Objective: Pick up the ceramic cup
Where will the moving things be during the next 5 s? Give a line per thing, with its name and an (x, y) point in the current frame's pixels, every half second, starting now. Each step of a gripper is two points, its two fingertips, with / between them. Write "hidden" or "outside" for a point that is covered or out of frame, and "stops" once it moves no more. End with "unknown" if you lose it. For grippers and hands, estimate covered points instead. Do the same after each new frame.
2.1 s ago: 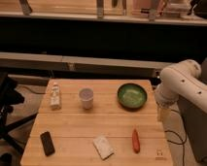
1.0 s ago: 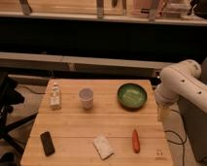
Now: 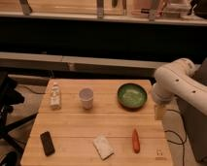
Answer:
robot's right gripper: (154, 118)/(147, 95) (149, 115)/(140, 92) (140, 111)/(130, 89) (140, 108)/(127, 88) (133, 105)/(119, 86) (128, 102)/(112, 85) (126, 101)/(109, 84) (123, 100)/(105, 85) (117, 99)/(99, 85) (113, 99)/(94, 86) (110, 100)/(90, 88)

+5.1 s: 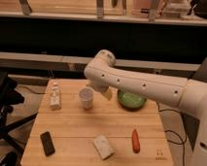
robot's right gripper: (108, 100)/(89, 88) (104, 101)/(85, 90) (102, 101)/(83, 92) (102, 102)/(83, 93) (101, 102)/(82, 94) (101, 103)/(82, 95) (101, 104)/(82, 96) (100, 104)/(82, 97) (100, 104)/(82, 98) stops

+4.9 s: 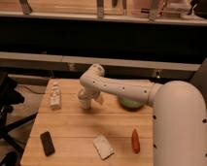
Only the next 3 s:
translucent white cup: (85, 99) (85, 99) (85, 99) (86, 98) (87, 96) (88, 92) (88, 90)
robot's right gripper: (101, 105)/(83, 99) (102, 105)/(84, 99) (99, 105)/(88, 101) (94, 103)/(93, 103) (95, 99)/(94, 99) (96, 97)/(94, 97) (96, 95)/(95, 94)

